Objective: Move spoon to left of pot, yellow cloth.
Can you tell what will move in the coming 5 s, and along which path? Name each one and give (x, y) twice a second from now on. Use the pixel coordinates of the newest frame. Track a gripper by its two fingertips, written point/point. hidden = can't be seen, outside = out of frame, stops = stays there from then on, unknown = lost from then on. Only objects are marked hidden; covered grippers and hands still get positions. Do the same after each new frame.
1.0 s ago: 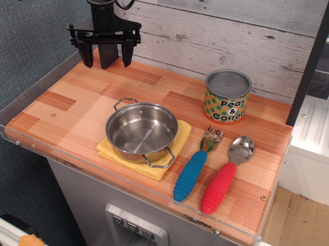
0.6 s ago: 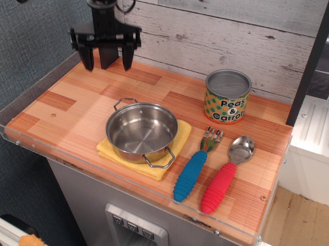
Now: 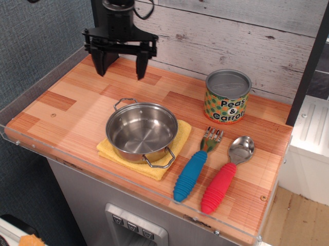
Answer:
red-handled spoon: (227, 174) (227, 174) (227, 174) (227, 174) (227, 174) (227, 174) (228, 175) (230, 177) (231, 179) (203, 142) (145, 109)
black robot gripper: (102, 76)/(140, 80) (130, 80)/(170, 86) (153, 99)/(195, 107) (176, 118)/(221, 128) (198, 140)/(244, 152) (215, 161)/(259, 176) (218, 166)/(257, 180) (221, 171)/(250, 181) (224, 176)/(243, 182) (196, 136)/(216, 140) (139, 104)/(157, 107)

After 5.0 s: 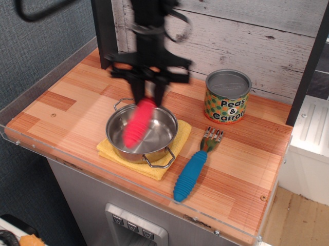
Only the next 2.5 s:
red-handled spoon: (145, 109) (121, 107) (98, 104) (80, 104) (84, 112) (86, 117)
black robot gripper: (139, 104)/(157, 107) (116, 102)/(133, 105) (93, 100)/(109, 103) (76, 100)/(91, 104) (80, 108)/(94, 111) (83, 113)/(96, 117)

